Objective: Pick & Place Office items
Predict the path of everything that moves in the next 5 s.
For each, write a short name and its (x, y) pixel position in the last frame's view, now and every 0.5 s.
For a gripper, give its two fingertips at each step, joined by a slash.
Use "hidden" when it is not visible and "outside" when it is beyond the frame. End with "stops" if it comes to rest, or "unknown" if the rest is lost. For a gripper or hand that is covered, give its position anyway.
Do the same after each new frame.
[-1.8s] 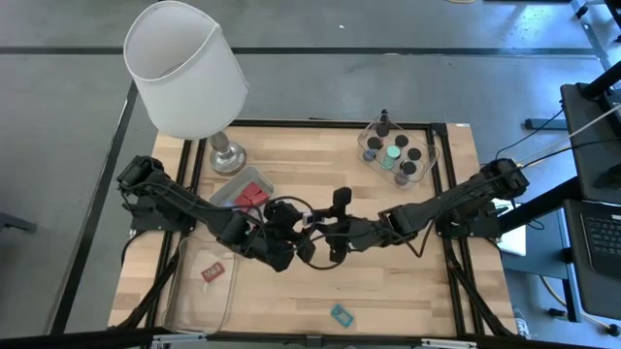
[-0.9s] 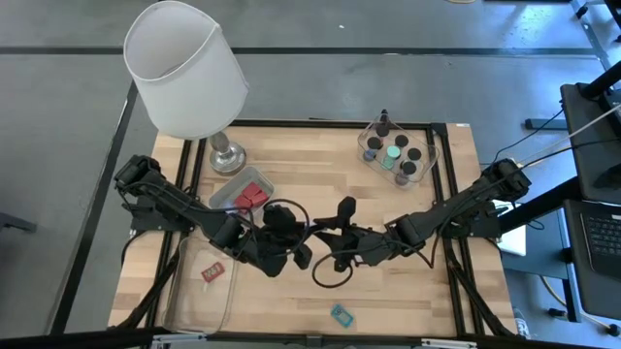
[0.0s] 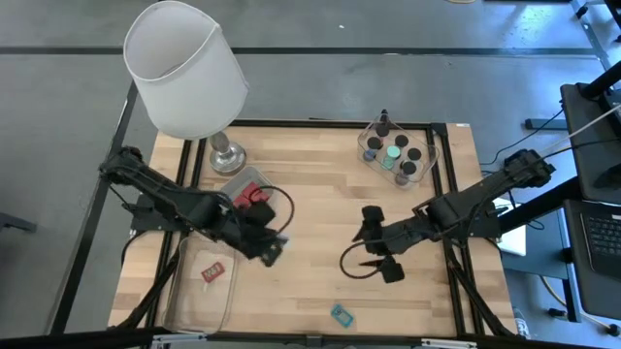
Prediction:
robot's left gripper: (277, 236)/(280, 239) (217, 273)/(220, 275) (205, 286)/(209, 288) (207, 284)/(210, 288) (205, 283)/(209, 286) (197, 282)/(205, 290) (207, 277)/(215, 286) (263, 262)/(271, 272) (277, 257)/(285, 268) (280, 250)/(288, 261) (280, 249)/(288, 260)
robot's right gripper: (360, 265)/(353, 242) (357, 262)/(352, 239) (355, 259)/(350, 236) (353, 260)/(348, 237) (353, 260)/(347, 237) (353, 260)/(347, 237) (359, 269)/(354, 247) (352, 288)/(352, 265) (338, 314)/(341, 293) (340, 327)/(341, 304) (337, 323)/(340, 301)

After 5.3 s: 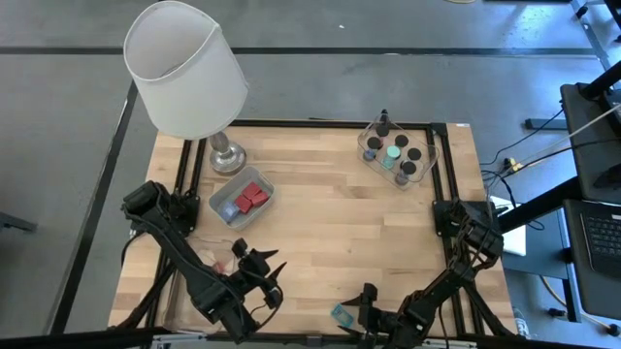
teal pencil sharpener: (342, 315) (342, 315) (333, 316) (327, 317) (326, 317) (326, 317) (325, 318) (322, 318) stops
robot's right gripper: (337, 324)/(341, 303) (339, 321)/(342, 300) (338, 321)/(342, 300) (339, 333)/(340, 311) (347, 336)/(341, 315) (336, 326)/(324, 308) (332, 326)/(320, 313) (329, 325)/(317, 313) (328, 328)/(315, 318) (326, 323)/(312, 313) (327, 320)/(314, 311)

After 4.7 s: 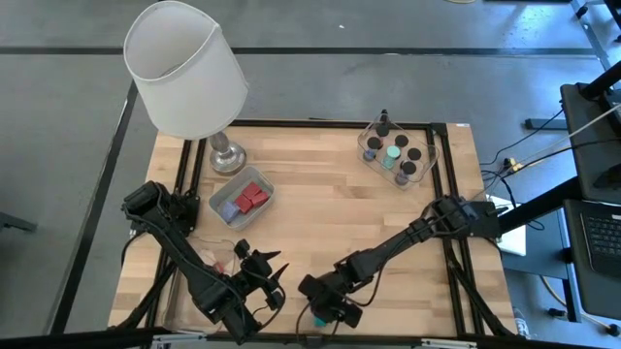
teal pencil sharpener: (320, 316) (320, 316) hidden hidden (347, 245) (352, 246) (353, 247) (352, 254) hidden hidden hidden
robot's left gripper: (281, 252)/(288, 263) (281, 252)/(288, 263) (282, 251)/(289, 261) (295, 242)/(306, 251) (332, 240)/(342, 255) (348, 244)/(355, 257) (348, 247)/(352, 252) (349, 253)/(351, 257) (329, 238)/(332, 241) (249, 268)/(253, 271) (203, 299)/(208, 300)
robot's right gripper: (326, 322)/(313, 312) (326, 316)/(315, 307) (328, 298)/(322, 289) (330, 260)/(328, 248) (351, 250)/(352, 239) (353, 248)/(355, 237) (353, 248)/(354, 237) (353, 265)/(354, 245) (377, 261)/(378, 237) (383, 247)/(387, 227) (381, 242)/(385, 222)

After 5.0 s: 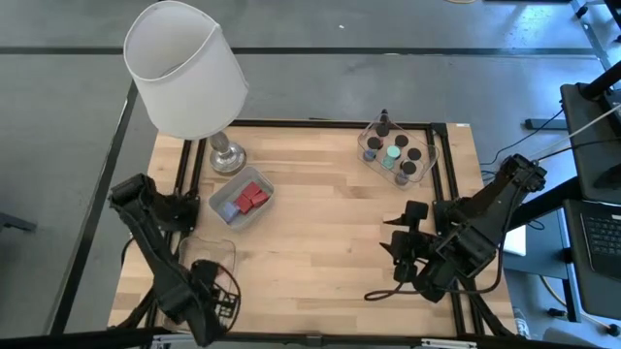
robot's left gripper: (203, 299)/(208, 300) (206, 300)/(211, 302) (211, 298)/(215, 300) (207, 299)/(212, 300) (212, 296)/(216, 298) (210, 296)/(217, 298) (202, 297)/(215, 302) (217, 288)/(227, 297) (238, 269)/(245, 280) (221, 243)/(225, 254) (230, 257)/(227, 266)
robot's right gripper: (381, 242)/(385, 222) (381, 242)/(385, 222) (381, 242)/(385, 222) (381, 242)/(385, 222) (381, 242)/(385, 223) (380, 243)/(384, 224) (380, 246)/(383, 226) (388, 258)/(386, 238) (381, 235)/(386, 215) (395, 259)/(394, 239) (414, 259)/(406, 239)

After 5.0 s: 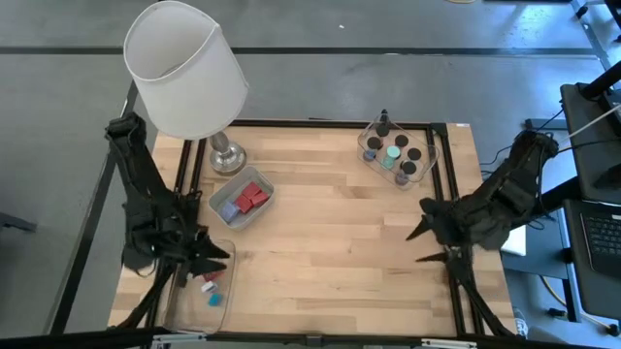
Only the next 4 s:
robot's left gripper: (230, 257)/(227, 266) (237, 248)/(228, 258) (253, 220)/(248, 232) (259, 201)/(255, 212) (260, 191)/(258, 203) (260, 190)/(259, 202) (257, 172)/(259, 182) stops
robot's right gripper: (414, 259)/(406, 239) (435, 248)/(421, 231) (444, 236)/(429, 220) (420, 245)/(409, 228) (411, 251)/(400, 234) (394, 218)/(393, 201) (392, 205)/(395, 190) stops

